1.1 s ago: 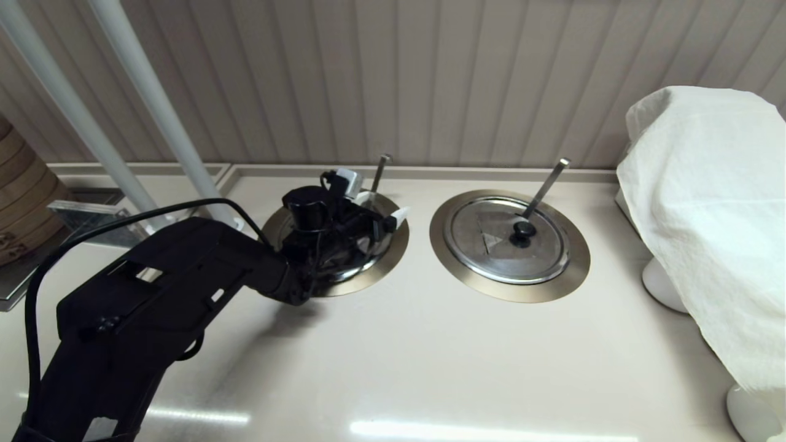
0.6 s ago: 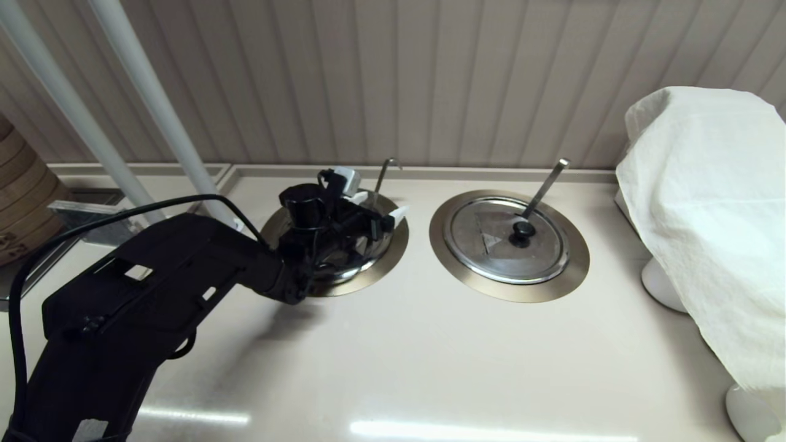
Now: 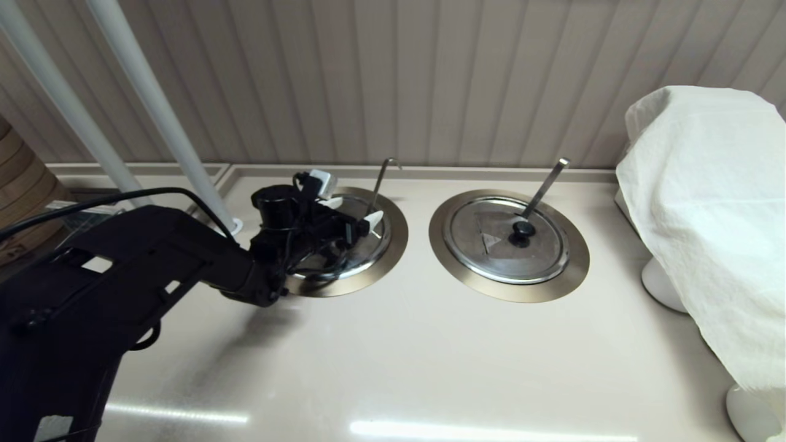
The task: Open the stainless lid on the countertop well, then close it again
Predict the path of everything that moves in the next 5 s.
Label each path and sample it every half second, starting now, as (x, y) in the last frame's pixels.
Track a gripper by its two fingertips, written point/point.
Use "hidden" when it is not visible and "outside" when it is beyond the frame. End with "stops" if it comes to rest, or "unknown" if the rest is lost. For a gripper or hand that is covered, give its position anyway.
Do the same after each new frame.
robot's left gripper: (341, 198)/(381, 211) (286, 177)/(322, 185) (134, 235)/(137, 235) outside outside outside outside stops

